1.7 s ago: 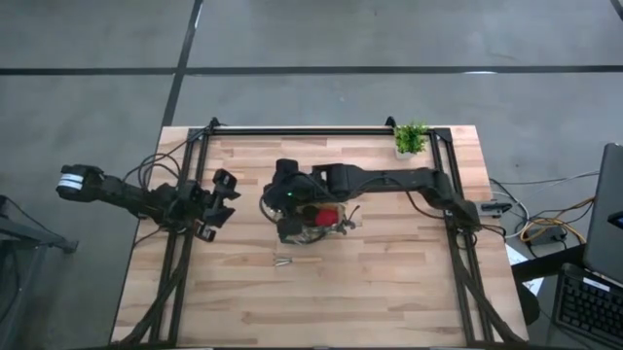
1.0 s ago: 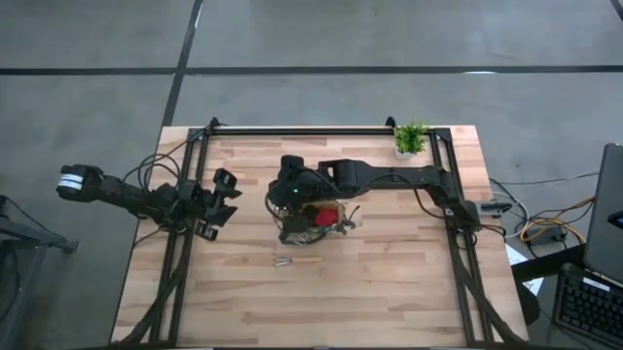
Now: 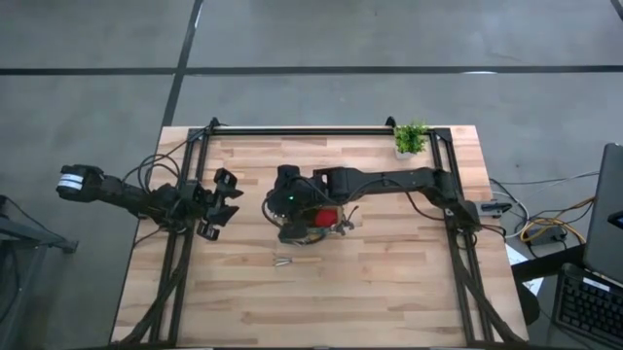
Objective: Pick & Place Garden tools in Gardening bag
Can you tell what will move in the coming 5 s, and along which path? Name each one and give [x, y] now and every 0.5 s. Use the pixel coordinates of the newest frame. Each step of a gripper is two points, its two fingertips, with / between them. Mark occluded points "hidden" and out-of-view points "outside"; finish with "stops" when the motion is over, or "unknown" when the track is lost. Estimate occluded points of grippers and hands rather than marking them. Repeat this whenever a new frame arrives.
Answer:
hand rake with wooden handle: [297, 261] [297, 261] [297, 261] [297, 261] [297, 261] [297, 261] [296, 259] [292, 255] [289, 260] [286, 264] [279, 255]
robot's left gripper: [243, 193]/[239, 207] [243, 193]/[240, 207] [245, 192]/[242, 206] [265, 211]/[260, 225] [272, 244]/[267, 258] [269, 258]/[266, 270] [275, 257]/[271, 266] [277, 263]/[275, 267] [281, 280]/[281, 280] [284, 291]/[284, 292] [278, 266]/[278, 266]
robot's right gripper: [273, 207]/[273, 205] [276, 205]/[276, 202] [272, 206]/[272, 196] [275, 227]/[273, 213] [308, 258]/[306, 247] [311, 281]/[309, 271] [309, 278]/[308, 268] [307, 277]/[306, 270] [308, 277]/[307, 271] [296, 290]/[294, 283] [290, 277]/[289, 269]

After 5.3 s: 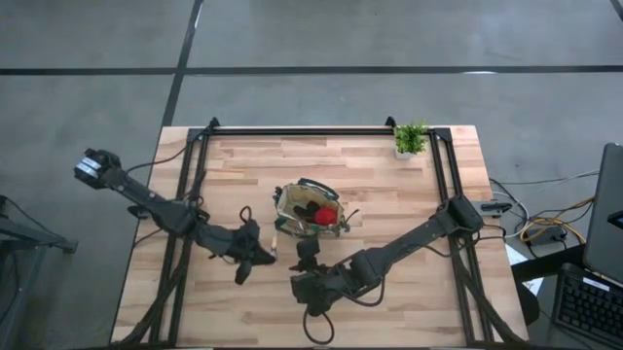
hand rake with wooden handle: [274, 243] [282, 231] [283, 225] [284, 218] [285, 212] [288, 210] [289, 215] [290, 220] stops
robot's left gripper: [274, 261]/[274, 261] [284, 244]/[284, 244] [283, 240]/[283, 240] [278, 223]/[278, 223] [278, 212]/[278, 212] [281, 210]/[281, 211] [282, 207]/[283, 211] [281, 220]/[279, 229] [269, 221]/[268, 221] [253, 217]/[253, 218] [242, 213]/[242, 213]
robot's right gripper: [291, 276]/[290, 269] [291, 275]/[290, 270] [292, 276]/[291, 270] [289, 266]/[289, 261] [288, 262]/[288, 257] [288, 261]/[288, 257] [288, 262]/[288, 257] [293, 259]/[293, 256] [306, 251]/[306, 251] [332, 235]/[332, 235] [360, 219]/[360, 219]

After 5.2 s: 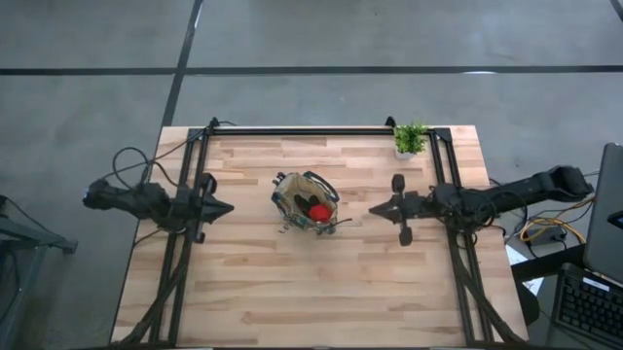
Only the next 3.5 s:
robot's right gripper: [368, 212]/[368, 212] [386, 211]/[386, 211] [391, 214]/[391, 214] stops

